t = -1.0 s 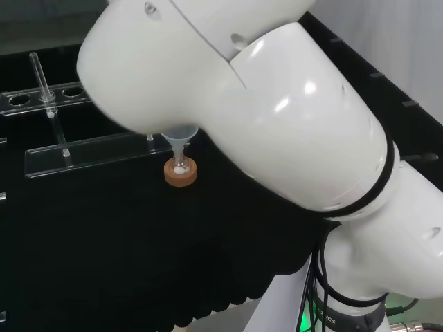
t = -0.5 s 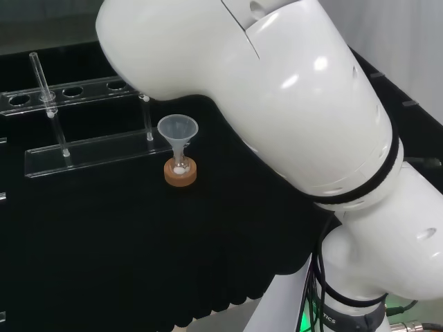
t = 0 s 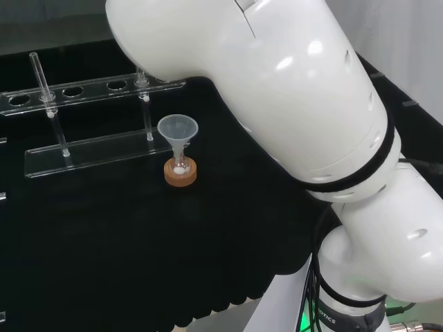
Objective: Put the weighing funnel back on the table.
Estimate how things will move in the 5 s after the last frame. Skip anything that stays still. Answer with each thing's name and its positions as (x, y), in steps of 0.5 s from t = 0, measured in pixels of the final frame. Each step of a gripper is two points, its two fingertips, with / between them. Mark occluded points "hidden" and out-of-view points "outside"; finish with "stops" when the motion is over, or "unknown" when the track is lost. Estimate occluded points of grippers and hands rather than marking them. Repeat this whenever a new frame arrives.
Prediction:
robot gripper: (225, 69)/(249, 64) (234, 69)/(258, 64) (241, 75)/(265, 69) (245, 83)/(269, 77) (246, 89)/(270, 83) (246, 94)/(270, 89) (246, 100)/(270, 94) (241, 107)/(265, 102) (240, 110)/(265, 104) (246, 111)/(271, 106) (258, 114)/(282, 109)

